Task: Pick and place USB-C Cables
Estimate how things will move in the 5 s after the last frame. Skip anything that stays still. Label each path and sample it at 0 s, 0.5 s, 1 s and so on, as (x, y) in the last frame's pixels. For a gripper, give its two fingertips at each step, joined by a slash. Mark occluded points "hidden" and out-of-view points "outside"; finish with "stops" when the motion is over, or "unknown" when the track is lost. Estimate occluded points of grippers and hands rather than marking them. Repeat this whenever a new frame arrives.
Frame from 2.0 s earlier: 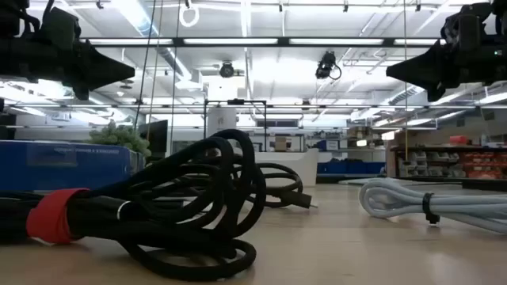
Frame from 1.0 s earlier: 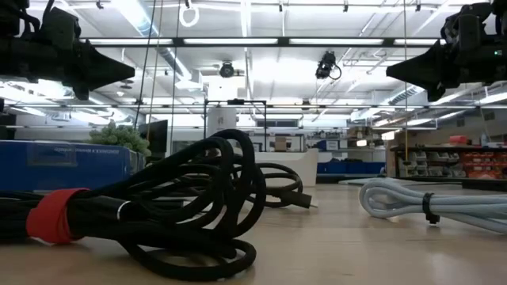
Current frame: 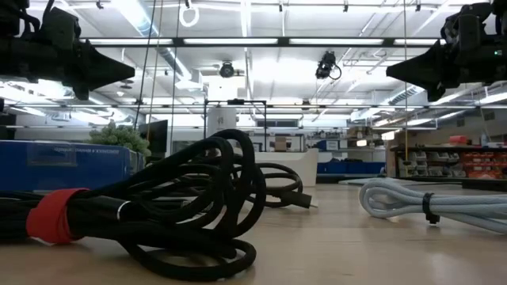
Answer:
robot's right gripper: (386, 72)/(385, 74) (386, 72)/(385, 74) (386, 72)/(385, 74) (386, 72)/(385, 74) (386, 70)/(385, 72) (388, 56)/(388, 58) (391, 39)/(391, 42) (393, 41)/(393, 42) (373, 3)/(373, 4) (349, 10)/(346, 21) (424, 75)/(390, 96)

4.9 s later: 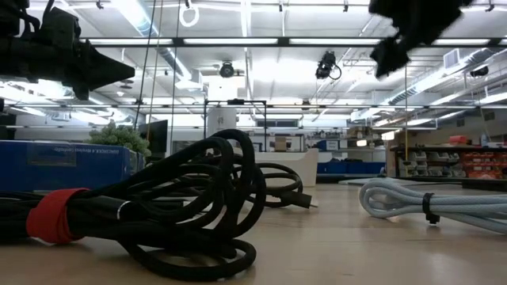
white bundled cable: hidden hidden hidden hidden hidden (487, 124) (412, 58) (296, 57) (261, 63) (250, 74) (262, 127)
robot's right gripper: (403, 57)/(378, 80) (479, 116)/(422, 129) outside/(491, 154) outside outside (498, 127)/(493, 128) (419, 85)/(415, 86) (327, 78)/(326, 79) (289, 75)/(288, 75) (273, 86)/(274, 86) (291, 136)/(292, 136)

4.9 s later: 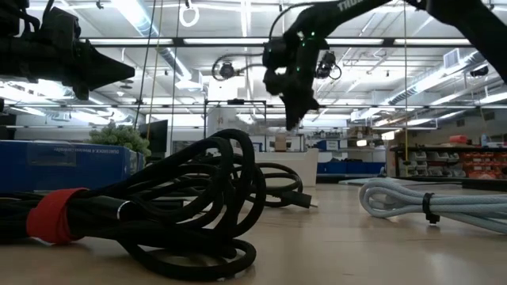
white bundled cable: (258, 121) (275, 148) hidden hidden hidden hidden hidden hidden hidden hidden hidden
robot's right gripper: (289, 130)/(290, 130) (300, 145)/(300, 145) (295, 159)/(296, 159) (298, 171)/(299, 171) (300, 171)/(303, 171) (293, 142)/(298, 144) (256, 109)/(257, 115) (237, 86)/(238, 101) (211, 56)/(213, 80) (210, 64)/(209, 93) (279, 54)/(265, 86)

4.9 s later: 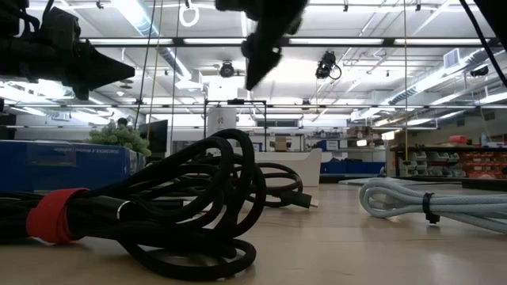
black bundled cable: (225, 183) (225, 183) (225, 183) (224, 180) (216, 162) (217, 139) (219, 101) (244, 79) (261, 59) (267, 81) (273, 122)
robot's right gripper: (260, 56)/(250, 87) (318, 95)/(295, 120) (290, 148)/(273, 164) (284, 193)/(276, 196) (287, 195)/(287, 195) (276, 149)/(275, 150) (261, 112)/(261, 112) (279, 87)/(279, 88) (291, 61)/(291, 61) (289, 81)/(289, 81) (307, 129)/(308, 129)

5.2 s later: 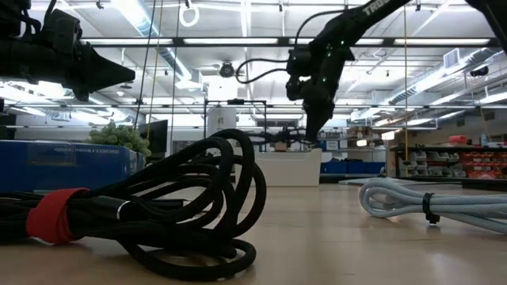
robot's right gripper: (307, 139)/(307, 139) (305, 162)/(306, 162) (304, 175)/(305, 175) (300, 162)/(303, 163) (287, 127)/(290, 132) (304, 95)/(304, 105) outside outside outside/(321, 17) (388, 96)/(350, 112) (390, 166)/(349, 175)

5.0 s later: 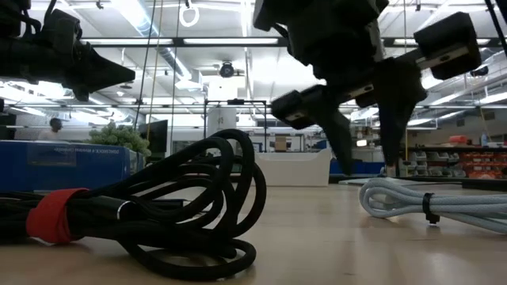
light gray braided cable with black tie: (440, 206) (440, 206) (436, 207) (430, 153) hidden hidden hidden hidden (269, 116) (277, 139) (281, 155)
robot's right gripper: (390, 166)/(349, 175) (397, 196)/(366, 199) (373, 196)/(371, 196) (374, 151)/(372, 152) (325, 8)/(324, 9) outside outside (281, 10)/(281, 10) (279, 90)/(279, 90) (297, 137)/(297, 137) (304, 153)/(305, 154)

